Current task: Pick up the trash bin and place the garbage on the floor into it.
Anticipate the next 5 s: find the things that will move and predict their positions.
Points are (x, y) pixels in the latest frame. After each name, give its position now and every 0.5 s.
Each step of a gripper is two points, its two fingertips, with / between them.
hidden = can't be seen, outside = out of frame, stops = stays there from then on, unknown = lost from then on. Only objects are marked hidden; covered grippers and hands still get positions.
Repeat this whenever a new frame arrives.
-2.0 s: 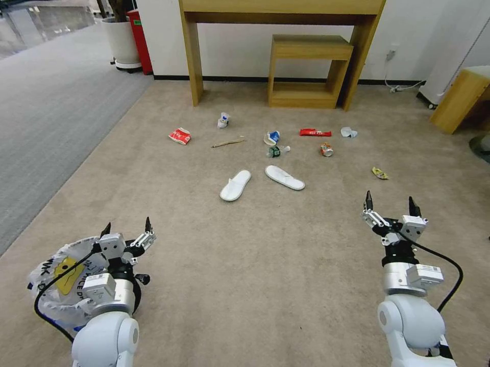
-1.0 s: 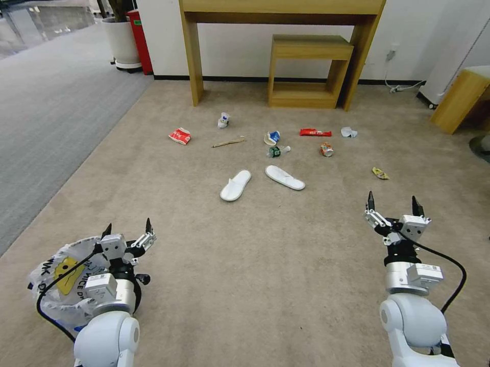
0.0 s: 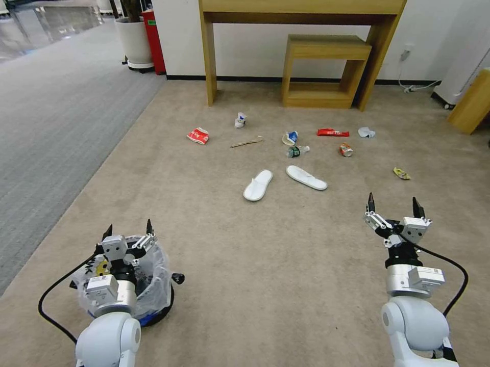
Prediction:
trash bin with plastic liner: (123, 281) (143, 282) (165, 282) (180, 282) stops
white slipper: (258, 186) (270, 186) (280, 186) (288, 186) stops
robot's left gripper: (113, 229)/(151, 222) (113, 229)/(151, 222) (113, 229)/(151, 223) (111, 230)/(149, 224) (111, 232)/(149, 226) (123, 238)/(158, 230) (145, 242)/(178, 235) (143, 264)/(176, 258) (138, 280)/(172, 272) (138, 280)/(172, 271) (136, 284)/(170, 275)
robot's right gripper: (415, 199)/(371, 195) (414, 200)/(371, 196) (414, 201)/(370, 196) (415, 200)/(371, 196) (420, 201)/(376, 195) (423, 203)/(379, 197) (428, 207)/(383, 201) (436, 209)/(389, 203) stops

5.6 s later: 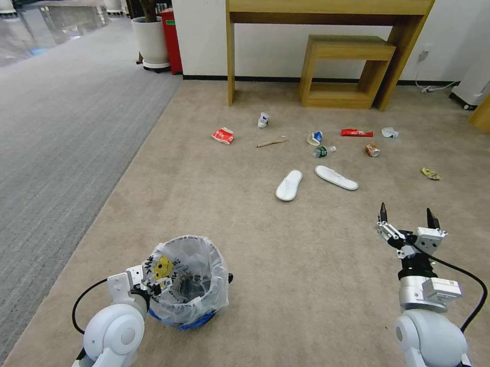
robot's left gripper: (136, 289)/(169, 279) (136, 289)/(169, 279) (139, 290)/(171, 280) (140, 289)/(169, 280) (140, 290)/(169, 281) (143, 291)/(167, 283) (150, 289)/(157, 287) (156, 289)/(156, 289) (159, 289)/(159, 289) (155, 285)/(156, 285) (150, 278)/(150, 278)

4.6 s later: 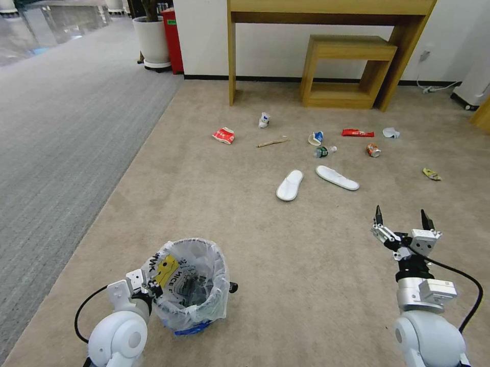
trash bin with plastic liner: (187, 285) (180, 278) (173, 267) (170, 258) (169, 255) (168, 257) (166, 258) (163, 258) stops
white slipper: (289, 186) (289, 186) (289, 186) (289, 186) (289, 186) (289, 186) (289, 186) (289, 186) (289, 186) (290, 188) (293, 202)
robot's left gripper: (155, 284)/(155, 284) (147, 275)/(147, 275) (142, 265)/(142, 265) (137, 255)/(137, 255) (135, 250)/(135, 250) (135, 254)/(135, 254) (132, 256)/(132, 255) (129, 256)/(129, 256) stops

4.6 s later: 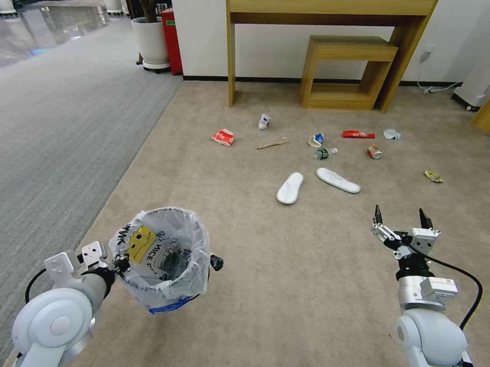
white slipper: (290, 189) (294, 205) (298, 221) (302, 238) (307, 265) (313, 291) (316, 307) stops
robot's right gripper: (421, 211)/(377, 207) (418, 211)/(375, 208) (417, 211)/(374, 208) (418, 211)/(375, 207) (419, 211)/(376, 208) (419, 212)/(376, 208) (416, 216)/(374, 211) (396, 233)/(361, 227) (385, 254)/(351, 248) (367, 284)/(335, 278) (353, 315)/(322, 312)

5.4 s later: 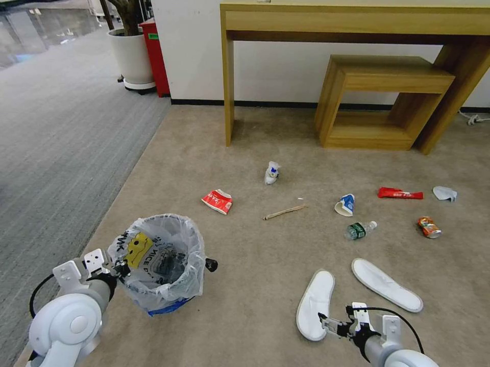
robot's right gripper: (350, 317)/(320, 314) (344, 310)/(315, 308) (346, 309)/(316, 308) (347, 309)/(317, 309) (340, 311)/(310, 311) (338, 310)/(309, 310) (336, 310)/(308, 310) (340, 308)/(311, 308) (342, 306)/(315, 307) (332, 304)/(320, 305) (325, 302)/(324, 302)

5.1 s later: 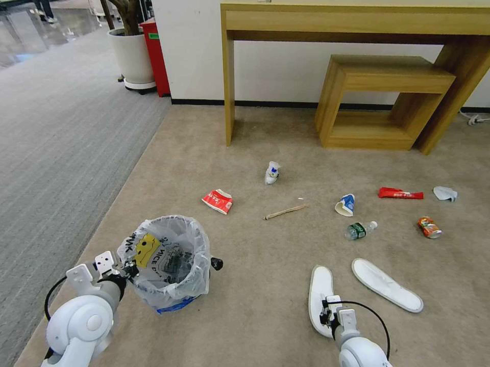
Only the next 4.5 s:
trash bin with plastic liner: (165, 263) (163, 266) (167, 268) (172, 271) (178, 275) (187, 280) (196, 284) (203, 282) (206, 279) (209, 276)
white slipper: (322, 302) (322, 294) (320, 265) (307, 245) (280, 238) (252, 226) (217, 218) (193, 228) (187, 234) (183, 233)
robot's left gripper: (135, 262)/(135, 262) (133, 265)/(133, 265) (135, 268)/(135, 268) (141, 268)/(141, 268) (147, 270)/(147, 270) (156, 275)/(156, 275) (166, 277)/(166, 277) (173, 277)/(173, 277) (174, 272)/(174, 272) (175, 271)/(175, 271)
robot's right gripper: (325, 302)/(325, 302) (326, 294)/(325, 294) (339, 271)/(339, 271) (313, 249)/(313, 249) (291, 249)/(290, 249) (269, 236)/(269, 236) (233, 228)/(233, 228) (214, 240)/(214, 240) (211, 245)/(210, 245) (207, 244)/(207, 244)

